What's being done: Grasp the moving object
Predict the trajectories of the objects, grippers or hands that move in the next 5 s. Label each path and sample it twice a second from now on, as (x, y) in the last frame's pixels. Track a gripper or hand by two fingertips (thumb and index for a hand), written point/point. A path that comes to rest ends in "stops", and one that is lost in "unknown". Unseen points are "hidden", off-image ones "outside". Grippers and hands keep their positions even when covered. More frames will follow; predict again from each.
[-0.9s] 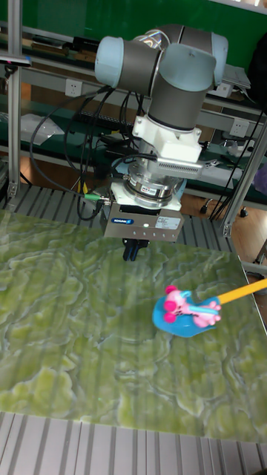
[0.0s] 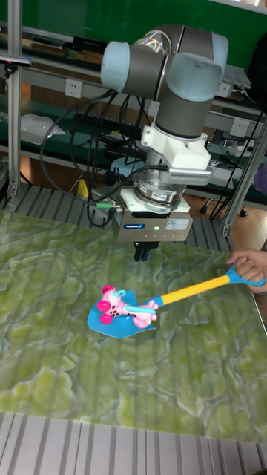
pink toy giraffe with wheels: (126, 308) (131, 298) (136, 289) (142, 279) (138, 284) (133, 291) (128, 292) (124, 289) (131, 295) (138, 300) (135, 287)
blue and yellow toy shovel: (164, 301) (169, 293) (174, 286) (179, 279) (176, 283) (172, 289) (169, 290) (166, 287) (170, 291) (174, 295) (175, 296)
black two-finger gripper: (137, 261)/(144, 261) (145, 260)/(151, 259) (152, 258)/(159, 257) (160, 257)/(166, 255) (155, 281)/(160, 274) (148, 310)/(153, 298) (137, 308)/(142, 293) (123, 283)/(127, 269) (132, 300)/(135, 284) (141, 317)/(143, 300) (136, 301)/(140, 286)
human hand: (227, 263)/(236, 268) (233, 259)/(241, 265) (239, 255)/(246, 261) (245, 252)/(252, 258) (242, 255)/(249, 260) (237, 258)/(245, 263) (234, 259)/(242, 263) (231, 257)/(239, 260) (235, 259)/(243, 263) (239, 261)/(247, 265) (239, 263)/(247, 267)

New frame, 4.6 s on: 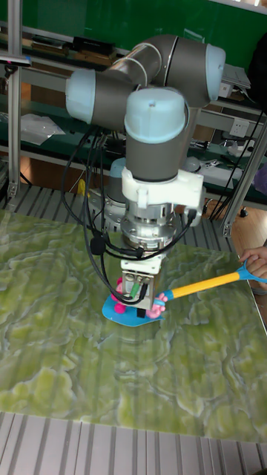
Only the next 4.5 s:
pink toy giraffe with wheels: (138, 300) (134, 284) (130, 268) (126, 252) (96, 253) (88, 263) (92, 280) (96, 293) (106, 303) (113, 311)
blue and yellow toy shovel: (174, 295) (175, 296) (176, 298) (177, 299) (178, 289) (187, 293) (201, 308) (213, 319) hidden hidden
black two-finger gripper: (141, 317)/(143, 300) (135, 297)/(139, 283) (129, 276)/(135, 265) (123, 256)/(131, 248) (92, 257)/(104, 251) (81, 267)/(95, 263) (85, 281)/(100, 281) (88, 293)/(103, 295) (98, 304)/(113, 305) (106, 312)/(121, 313)
human hand: (239, 261)/(247, 265) (239, 264)/(247, 268) (239, 267)/(247, 270) (239, 270)/(247, 273) (241, 265)/(248, 268) outside outside outside outside outside

